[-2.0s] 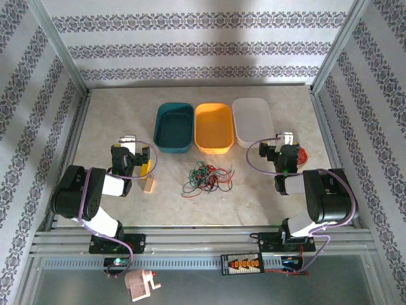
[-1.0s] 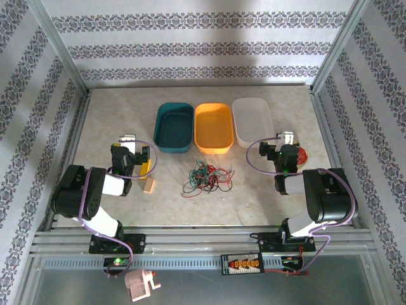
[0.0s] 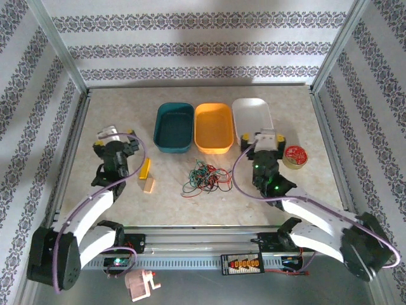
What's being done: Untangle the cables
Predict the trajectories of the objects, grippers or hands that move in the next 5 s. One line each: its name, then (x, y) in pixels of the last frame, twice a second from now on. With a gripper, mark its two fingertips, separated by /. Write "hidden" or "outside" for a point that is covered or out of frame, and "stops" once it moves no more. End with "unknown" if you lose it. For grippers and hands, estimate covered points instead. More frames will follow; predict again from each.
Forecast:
red cable: (218, 178) (218, 178) (218, 178) (218, 178) (218, 178) (219, 178) (220, 178) (219, 177) (217, 176) (216, 175) (214, 171)
red cable: (202, 182) (202, 182) (202, 182) (202, 182) (202, 182) (203, 181) (203, 181) (203, 180) (202, 178) (200, 177) (199, 175)
black cable: (209, 180) (209, 180) (209, 180) (210, 180) (210, 180) (211, 179) (212, 179) (211, 178) (210, 176) (209, 175) (207, 172)
robot's left gripper: (104, 140)/(128, 132) (176, 155)/(199, 162) (172, 167)/(193, 175) (174, 175)/(194, 184) (183, 176)/(201, 186) (192, 178)/(196, 180) (194, 178)/(195, 179) (192, 176)/(193, 176) (191, 174)/(191, 175) (191, 174)/(192, 175) (189, 172)/(189, 172)
robot's right gripper: (250, 134)/(276, 135) (207, 170)/(226, 162) (211, 180)/(225, 175) (206, 175)/(217, 172) (211, 172)/(211, 172) (208, 172)/(216, 170) (205, 172)/(214, 170) (209, 171)/(220, 168) (209, 176)/(220, 172) (209, 175)/(219, 171) (219, 170)/(229, 167)

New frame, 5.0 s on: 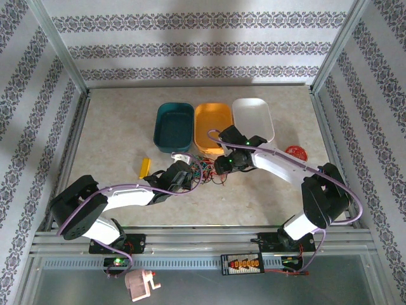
red cable: (211, 169) (211, 168) (212, 168) (213, 167) (219, 159) (238, 145) (262, 131) (293, 115) (280, 103) (264, 107) (255, 119)
robot's right gripper: (219, 170)/(230, 167) (223, 172)/(229, 172) (226, 171)/(231, 170) (228, 169)/(228, 169) (250, 145)/(250, 145) (283, 134)/(283, 134) (311, 117)/(311, 117) (310, 104)/(310, 104) (307, 79)/(307, 79) (284, 89)/(284, 89) (273, 109)/(273, 109)

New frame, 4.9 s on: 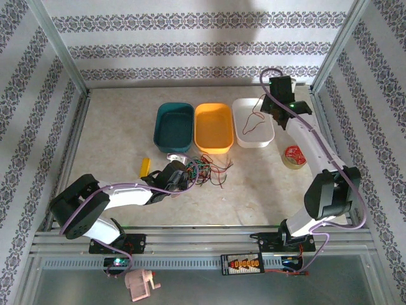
red cable: (255, 117) (252, 126) stops
red cable: (215, 168) (215, 168) (216, 168) (216, 168) (216, 168) (216, 168) (216, 167) (216, 167) (217, 166) (223, 166) (223, 165)
red cable: (197, 173) (197, 173) (198, 173) (199, 173) (199, 173) (199, 173) (199, 172) (199, 172) (201, 172) (206, 172) (206, 171)
black cable: (208, 171) (208, 171) (209, 171) (209, 170) (209, 170) (209, 170) (210, 170) (210, 170) (211, 169) (217, 168) (217, 167)
green cable: (194, 170) (194, 170) (195, 169) (196, 169) (196, 169) (196, 169) (197, 168) (197, 167) (198, 165) stops
robot's left gripper: (185, 174)/(185, 174) (185, 174)/(186, 174) (185, 174)/(186, 174) (186, 174)/(187, 174) (186, 174)/(187, 174) (186, 174)/(187, 174) (186, 173)/(187, 173) (186, 173)/(187, 173) (192, 168)/(192, 168) (183, 173)/(190, 174) (189, 170)/(205, 176)
robot's right gripper: (276, 103)/(276, 103) (273, 120)/(273, 120) (266, 125)/(266, 125) (261, 128)/(261, 128) (257, 123)/(267, 126) (229, 147)/(239, 147) (220, 173)/(226, 172) (219, 170)/(219, 170) (234, 161)/(234, 161) (242, 156)/(242, 156) (244, 154)/(244, 154)

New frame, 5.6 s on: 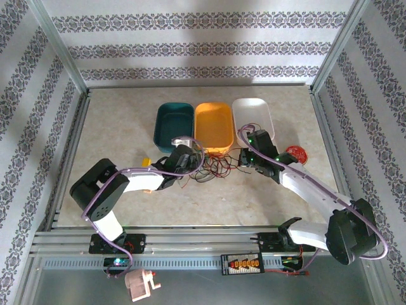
red cable: (223, 165) (236, 158) (249, 152) (250, 146) (248, 147) (249, 147) (251, 145) (263, 135) (270, 135) (279, 135) (278, 128)
red cable: (206, 170) (202, 166) (199, 163) (200, 165) (210, 175) (218, 179) (223, 180) (210, 178) (203, 175) (200, 173) (197, 169)
black cable: (217, 167) (230, 168) (243, 169) (255, 166) (254, 170) (253, 171) (252, 171) (237, 168) stops
green cable: (197, 161) (191, 163) (185, 165) (184, 166) (189, 166) (193, 168) (197, 170) (194, 172) (189, 173) (185, 173) (183, 174)
robot's left gripper: (191, 157)/(198, 157) (186, 161)/(186, 161) (177, 167)/(177, 167) (177, 171)/(178, 171) (207, 164)/(221, 172) (239, 161)/(248, 168) (234, 166)/(234, 166) (213, 166)/(213, 166) (200, 163)/(200, 163) (194, 161)/(194, 161) (181, 162)/(181, 162)
robot's right gripper: (243, 155)/(243, 155) (266, 147)/(266, 147) (290, 144)/(290, 144) (270, 127)/(270, 127) (253, 131)/(253, 131) (264, 128)/(264, 128) (268, 129)/(268, 129) (301, 117)/(301, 117) (323, 116)/(323, 116) (343, 115)/(343, 115) (339, 96)/(339, 96)

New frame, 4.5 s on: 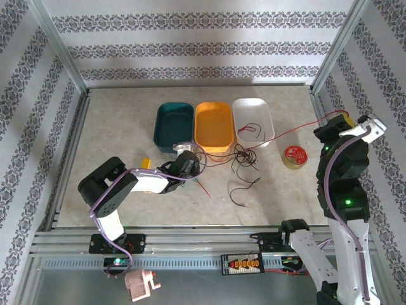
red cable: (279, 135) (278, 128) (277, 121) (259, 122) (242, 124) (224, 126) (244, 96) (259, 90) (256, 103) (249, 117) (250, 122)
red cable: (200, 173) (197, 169) (194, 165) (196, 165) (197, 165) stops
black cable: (238, 165) (236, 166) (233, 166) (232, 168) (230, 169) stops
robot's left gripper: (194, 161)/(194, 161) (181, 162)/(182, 162) (178, 163)/(178, 163) (175, 163)/(175, 163) (176, 163)/(176, 163) (182, 162)/(183, 162) stops
robot's right gripper: (343, 115)/(343, 115) (339, 96)/(339, 96) (340, 82)/(340, 82) (343, 55)/(343, 55) (262, 97)/(262, 97) (243, 108)/(243, 108) (266, 72)/(266, 72) (279, 60)/(279, 60) (281, 69)/(281, 69) (268, 109)/(268, 109) (278, 124)/(278, 124)

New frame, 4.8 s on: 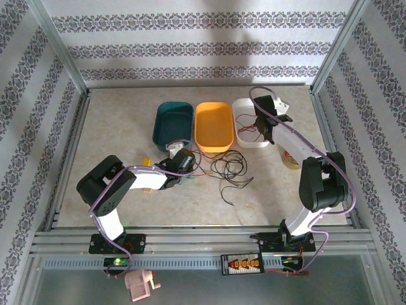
red cable: (200, 165) (200, 165) (200, 165) (200, 165) (200, 165) (199, 166) (199, 167) (200, 169) (200, 170) (204, 168) (221, 150)
green cable: (183, 174) (183, 174) (183, 174) (183, 174) (183, 175) (183, 178) (183, 179) (184, 179) (185, 179) (186, 180) (189, 181)
robot's right gripper: (271, 124)/(271, 124) (280, 121)/(280, 121) (271, 124)/(271, 124) (259, 123)/(268, 130) (257, 115)/(269, 122) (214, 162)/(225, 162) (205, 176)/(214, 176) (202, 178)/(212, 177) (200, 185)/(202, 185) (210, 175)/(210, 175) (234, 136)/(234, 136)

